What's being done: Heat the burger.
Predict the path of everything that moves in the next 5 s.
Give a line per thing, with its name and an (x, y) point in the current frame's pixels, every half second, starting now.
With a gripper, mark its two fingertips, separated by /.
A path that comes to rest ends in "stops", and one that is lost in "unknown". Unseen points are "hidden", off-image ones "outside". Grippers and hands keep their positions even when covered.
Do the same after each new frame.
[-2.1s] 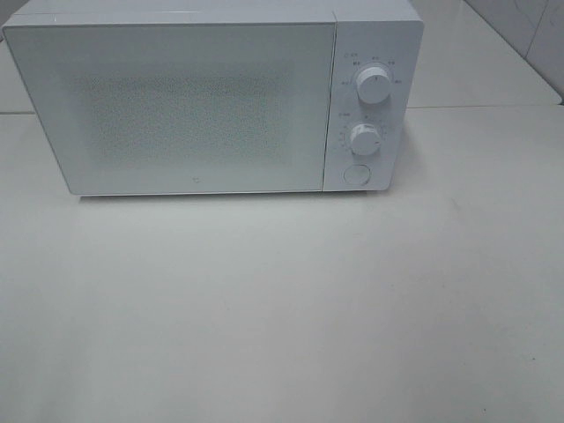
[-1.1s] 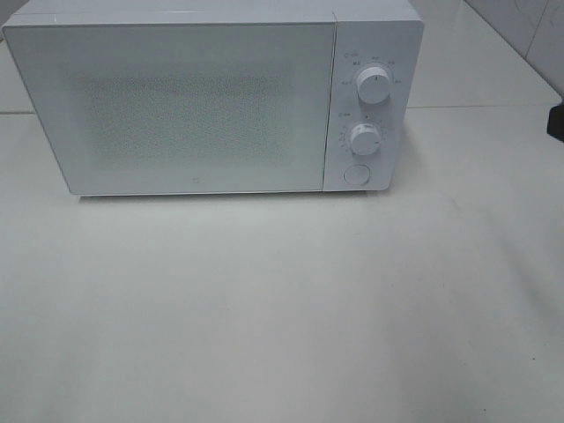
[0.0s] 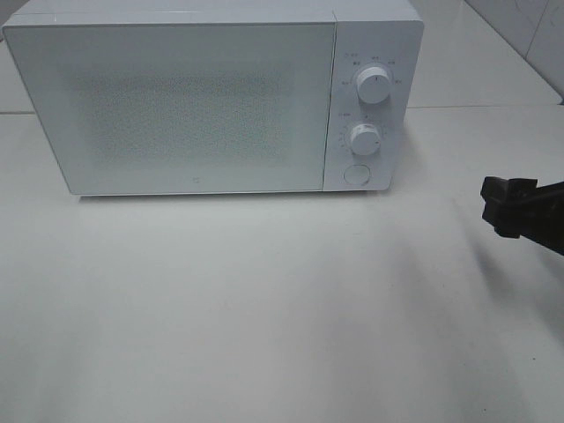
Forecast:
right gripper: (483, 194)/(487, 180) (445, 213)/(448, 198) (401, 207)/(405, 193) (375, 193)/(380, 180) (381, 199)/(386, 190) (397, 202)/(398, 193) (393, 205)/(392, 196) (378, 202)/(377, 194) (365, 193)/(365, 185) (352, 183)/(351, 176) (353, 176)/(352, 169)

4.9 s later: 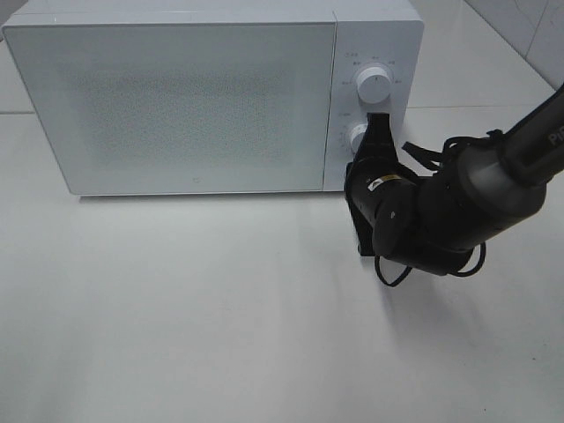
white microwave door: (181, 108) (181, 108) (181, 108) (181, 108) (168, 141) (119, 180) (70, 212) (62, 215) (56, 217) stops
right gripper: (353, 175)/(352, 168) (352, 177)/(352, 170) (353, 177)/(353, 170) (353, 177)/(353, 170) (351, 178)/(351, 171) (352, 178)/(352, 171) (352, 180)/(352, 173) (347, 192)/(349, 185) (340, 213)/(344, 205) (340, 224)/(346, 216) (352, 197)/(360, 195)

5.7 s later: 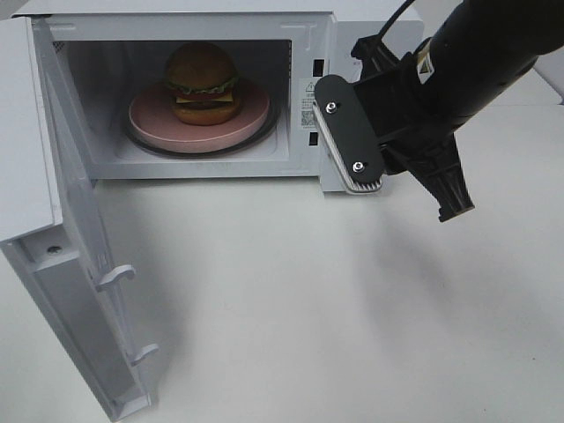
pink plate: (199, 115) (199, 115) (199, 115) (199, 115) (199, 115) (199, 115) (201, 114) (209, 116) (211, 124) (208, 131) (207, 143)
burger: (203, 84) (203, 84) (203, 84) (203, 84) (203, 84) (203, 84) (205, 83) (214, 84) (216, 90) (215, 95) (213, 104)
right gripper: (368, 159)/(381, 166) (316, 158)/(335, 174) (261, 159)/(287, 183) (235, 155)/(255, 181) (215, 150)/(228, 178) (215, 143)/(226, 172) (218, 147)/(226, 169) (224, 150)/(226, 158) (228, 157)/(231, 165) (232, 167)/(235, 175) (248, 181)/(250, 189)

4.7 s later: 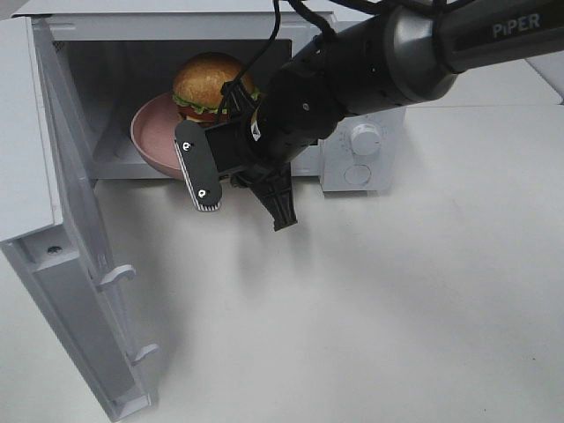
pink plate: (206, 134) (218, 144) (254, 152) (304, 177) (359, 202) (436, 218) (513, 214) (533, 221) (552, 229) (562, 246) (562, 270)
burger: (214, 98) (222, 104) (256, 108) (308, 129) (365, 151) (443, 167) (521, 164) hidden hidden hidden hidden
right gripper: (234, 171)/(236, 179) (262, 182)/(265, 190) (308, 188)/(311, 197) (372, 214)/(375, 225) (440, 240)/(443, 251) (519, 255)/(522, 268) (562, 252)/(562, 265) (562, 259)/(562, 270) (562, 265)/(562, 275) (562, 279)/(562, 289) (562, 301)/(562, 311)

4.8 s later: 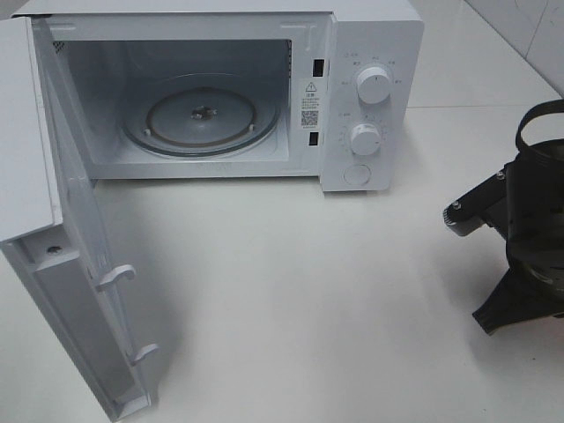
pink plate: (562, 264) (562, 278) stops
right gripper: (562, 295)/(562, 305) (562, 308)/(562, 319) (562, 295)/(548, 322) (540, 261)/(526, 300) (520, 234)/(509, 282) outside outside outside outside outside outside

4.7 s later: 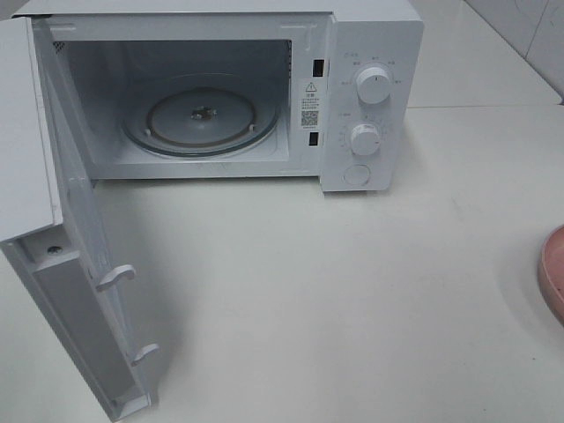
white microwave door: (56, 217) (56, 217) (56, 217) (56, 217) (56, 217) (56, 217) (90, 201) (155, 159) (176, 122) (180, 113) (181, 109)
left gripper: outside outside outside outside outside outside outside (101, 129)/(106, 142) (173, 104)/(178, 115) (238, 77)/(244, 88) (280, 67)/(286, 77)

